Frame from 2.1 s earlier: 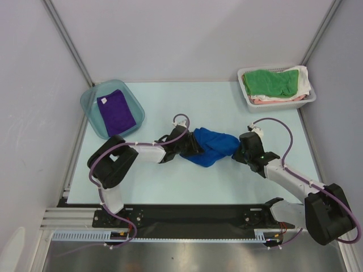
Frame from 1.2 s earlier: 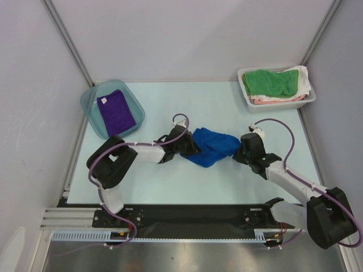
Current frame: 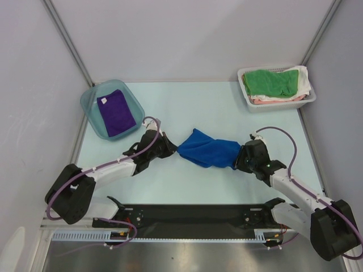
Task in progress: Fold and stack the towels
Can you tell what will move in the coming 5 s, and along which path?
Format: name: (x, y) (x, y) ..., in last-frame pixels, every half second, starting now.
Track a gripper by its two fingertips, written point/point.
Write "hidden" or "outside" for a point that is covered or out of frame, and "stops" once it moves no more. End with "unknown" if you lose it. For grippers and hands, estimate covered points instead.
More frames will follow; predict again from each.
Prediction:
blue towel: (208, 150) (207, 150) (206, 150) (206, 149) (206, 138) (207, 124) (203, 103) (206, 97) (202, 110) (196, 112) (192, 97)
robot's left gripper: (176, 147)/(176, 147) (175, 150)/(175, 150) (175, 149)/(175, 149) (173, 144)/(173, 144) (173, 111)/(173, 111) (164, 81)/(164, 81) (148, 65)/(148, 65) (137, 52)/(137, 52) (154, 27)/(154, 27) (162, 49)/(162, 49) (167, 46)/(167, 46)
robot's right gripper: (233, 163)/(238, 165) (230, 166)/(236, 167) (232, 168)/(237, 170) (235, 156)/(235, 156) (240, 112)/(240, 112) (249, 77)/(249, 77) (264, 54)/(264, 54) (275, 40)/(275, 40) (231, 33)/(231, 33) (220, 57)/(220, 57) (231, 48)/(231, 48)

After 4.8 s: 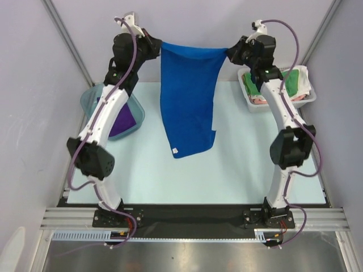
blue towel: (189, 96) (196, 98) (199, 114) (199, 128) (195, 119) (195, 118) (195, 118) (196, 130) (196, 141) (197, 144) (197, 146)
robot's left gripper: (161, 41)/(161, 41) (144, 56)/(144, 56) (138, 40)/(138, 40) (163, 52)/(163, 52) (163, 52)/(163, 52) (162, 53)/(162, 53) (161, 55)/(161, 55) (164, 82)/(164, 82) (171, 110)/(171, 110) (169, 130)/(169, 130) (168, 147)/(168, 147)
robot's right gripper: (226, 52)/(226, 52) (246, 47)/(246, 47) (250, 45)/(250, 45) (230, 57)/(230, 57) (224, 63)/(224, 63) (225, 58)/(225, 58) (222, 58)/(222, 58) (223, 79)/(223, 79) (225, 112)/(225, 112) (225, 131)/(225, 131) (229, 143)/(229, 143)

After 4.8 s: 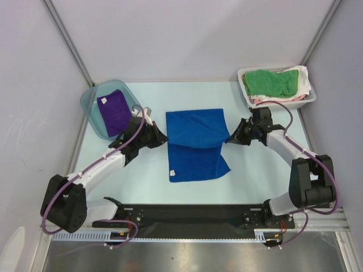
blue towel: (197, 146) (197, 147) (197, 148) (198, 149) (198, 150) stops
robot's left gripper: (168, 139)/(168, 139) (169, 155)/(169, 155) (169, 159)/(169, 159) (168, 168)/(168, 168) (169, 176)/(169, 176) (169, 177)/(169, 177) (168, 173)/(168, 173) (167, 181)/(172, 180) (162, 130)/(167, 128) (164, 123)/(169, 122) (166, 126)/(170, 124)
robot's right gripper: (228, 140)/(228, 140) (230, 146)/(230, 146) (231, 150)/(231, 150) (232, 156)/(232, 156) (231, 166)/(231, 166) (232, 167)/(232, 167) (233, 166)/(233, 166) (230, 172)/(237, 175) (229, 119)/(235, 122) (223, 116)/(229, 119) (221, 118)/(227, 119)

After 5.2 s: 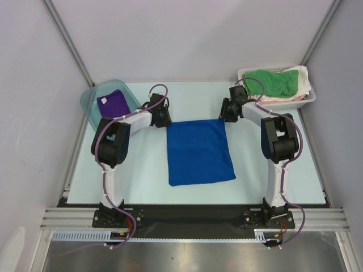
blue towel: (199, 153) (199, 153) (199, 153) (199, 153) (198, 142) (198, 131) (201, 130) (208, 137) (195, 136) (193, 130) (192, 124)
robot's left gripper: (166, 125)/(170, 124) (165, 125)/(170, 124) (164, 126)/(170, 124) (167, 124)/(169, 124) (169, 124)/(169, 124) (167, 107)/(167, 107) (163, 109)/(163, 109) (158, 109)/(158, 109) (166, 106)/(166, 106) (160, 88)/(160, 88) (162, 101)/(162, 101)
robot's right gripper: (220, 119)/(225, 120) (221, 119)/(226, 121) (218, 121)/(224, 122) (219, 121)/(224, 121) (222, 120)/(222, 120) (229, 108)/(229, 108) (248, 99)/(248, 99) (259, 99)/(259, 99) (224, 109)/(224, 109) (218, 86)/(218, 86) (220, 102)/(220, 102)

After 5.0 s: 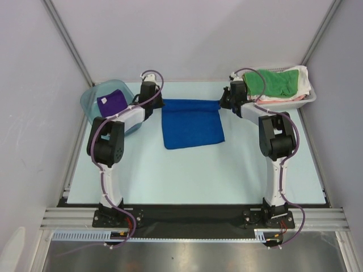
blue towel: (192, 124) (193, 128) (193, 130) stops
robot's left gripper: (162, 101)/(162, 101) (161, 111)/(161, 111) (163, 120)/(163, 120) (162, 127)/(162, 127) (163, 129)/(163, 129) (161, 137)/(164, 136) (163, 126)/(168, 125) (168, 128)/(171, 128) (171, 136)/(173, 136) (172, 141)/(174, 141) (173, 138)/(175, 138)
robot's right gripper: (220, 102)/(220, 102) (222, 109)/(222, 109) (223, 116)/(223, 116) (224, 122)/(224, 122) (225, 125)/(225, 125) (223, 129)/(230, 131) (221, 120)/(227, 121) (219, 121)/(223, 122) (220, 127)/(223, 128) (223, 131)/(226, 132) (224, 126)/(229, 127)

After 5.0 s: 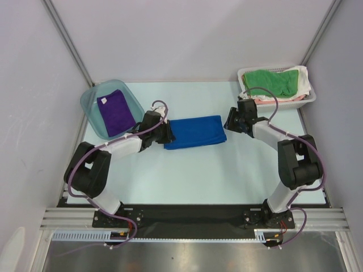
blue towel: (194, 132) (194, 132) (195, 132) (199, 129) (206, 125) (217, 110) (230, 93) (244, 80) (256, 74) (264, 77) (268, 79)
robot's left gripper: (173, 139)/(175, 138) (173, 135)/(175, 135) (173, 137)/(175, 137) (172, 127)/(174, 127) (173, 129)/(174, 129) (172, 131)/(173, 131) (169, 130)/(170, 131) (170, 133)/(171, 133) (171, 134)/(172, 134) stops
robot's right gripper: (224, 126)/(229, 128) (214, 128)/(225, 130) (215, 129)/(218, 129) (223, 123)/(223, 123) (229, 118)/(229, 118) (234, 89)/(234, 89) (248, 79)/(248, 79) (262, 66)/(262, 66) (278, 56)/(278, 56) (289, 65)/(289, 65) (295, 73)/(295, 73)

